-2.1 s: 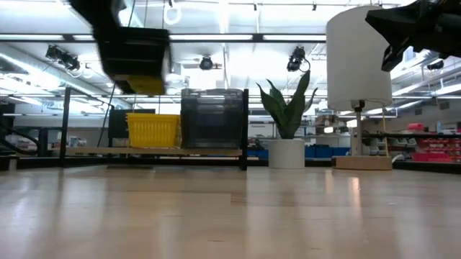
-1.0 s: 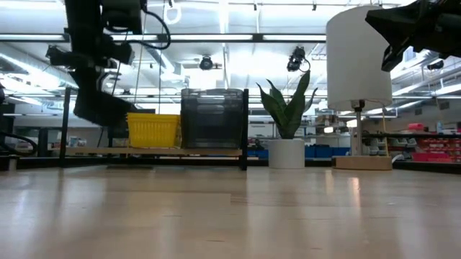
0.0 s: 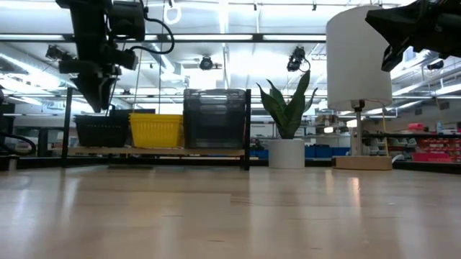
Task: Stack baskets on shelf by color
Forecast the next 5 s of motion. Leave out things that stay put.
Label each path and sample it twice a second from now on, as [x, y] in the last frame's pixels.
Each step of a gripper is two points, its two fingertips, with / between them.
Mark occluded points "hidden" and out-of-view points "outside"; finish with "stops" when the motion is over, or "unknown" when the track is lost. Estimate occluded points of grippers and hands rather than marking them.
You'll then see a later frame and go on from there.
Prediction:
robot's left gripper: [106, 109]/[99, 112] [105, 109]/[100, 111] [88, 122]/[83, 125] [76, 122]/[73, 123] [88, 114]/[80, 118] [146, 83]/[144, 81] [149, 49]/[148, 45] [124, 43]/[123, 42] [120, 45]/[119, 44] stops

